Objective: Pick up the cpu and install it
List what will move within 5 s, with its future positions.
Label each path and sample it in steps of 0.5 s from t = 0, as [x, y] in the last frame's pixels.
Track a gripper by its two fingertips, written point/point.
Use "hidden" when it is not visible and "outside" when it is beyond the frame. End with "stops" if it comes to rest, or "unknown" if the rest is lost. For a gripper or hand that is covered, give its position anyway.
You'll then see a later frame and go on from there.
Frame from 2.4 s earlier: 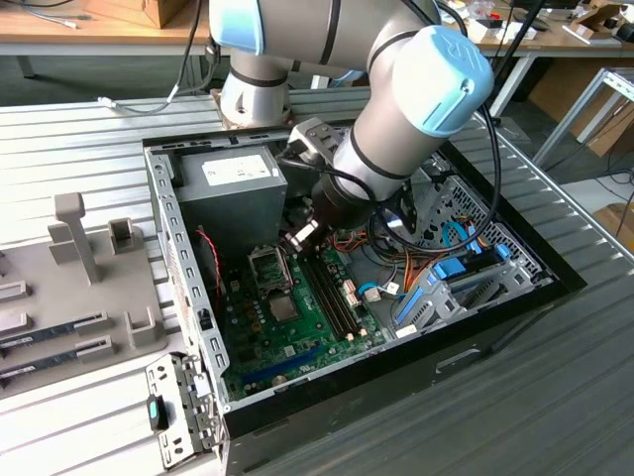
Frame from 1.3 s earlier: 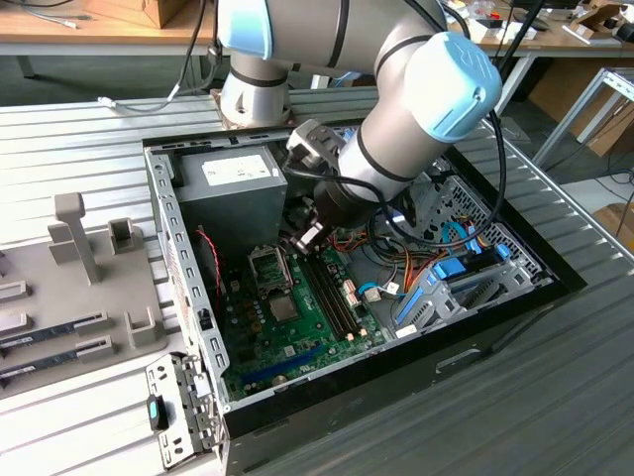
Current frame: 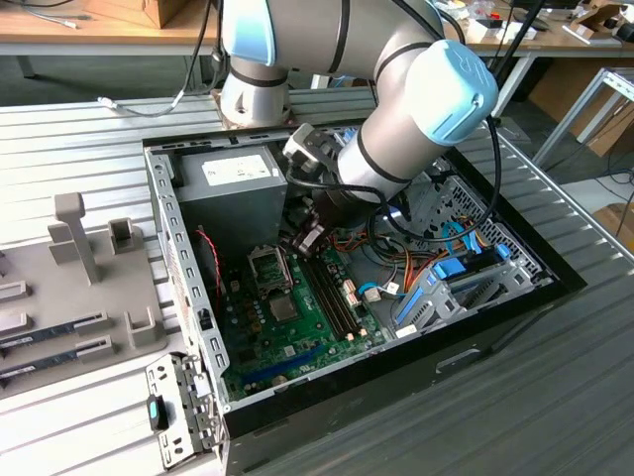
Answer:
gripper: [294, 246]/[294, 246] [291, 242]/[291, 242] [290, 233]/[290, 233] [290, 233]/[290, 234] [289, 234]/[289, 235] [288, 237]/[288, 237] [287, 239]/[287, 240] [286, 241]/[286, 241] stops

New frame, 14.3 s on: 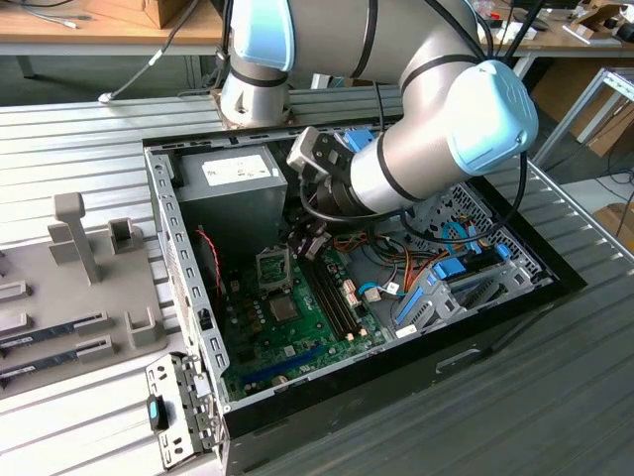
metal CPU socket load plate: [274, 271] [274, 271] [275, 271] [276, 272] [276, 273] [277, 280] [279, 287] [280, 295] [282, 303] stops
gripper: [287, 239]/[287, 239] [288, 239]/[288, 239] [289, 239]/[288, 239] [290, 242]/[290, 243] [292, 245]/[292, 245] [294, 252]/[294, 253] [298, 264]/[298, 265] [297, 262]/[297, 262] [297, 262]/[297, 262] [300, 263]/[300, 263] [301, 256]/[301, 256]

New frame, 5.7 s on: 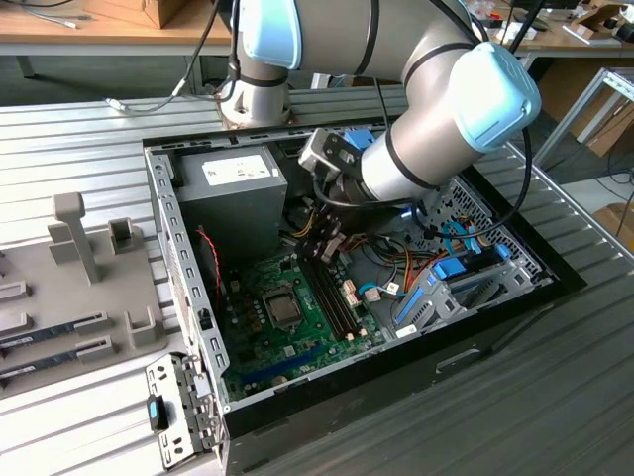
gripper: [301, 249]/[301, 249] [302, 244]/[301, 245] [298, 243]/[298, 243] [291, 244]/[291, 245] [282, 247]/[282, 247] [282, 250]/[282, 250] [285, 258]/[285, 258] [285, 257]/[285, 257] [286, 255]/[286, 255] stops

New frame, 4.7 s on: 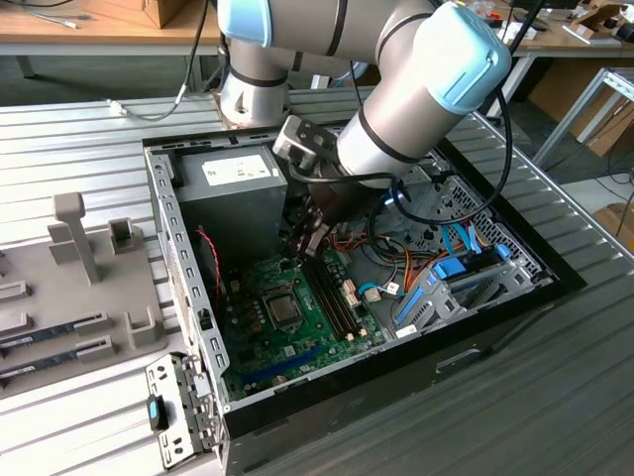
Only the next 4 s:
gripper: [287, 251]/[287, 252] [289, 253]/[289, 253] [291, 256]/[291, 256] [294, 261]/[294, 262] [295, 266]/[295, 266] [296, 271]/[295, 271] [297, 276]/[296, 277] [298, 276]/[297, 276] [297, 269]/[297, 269]

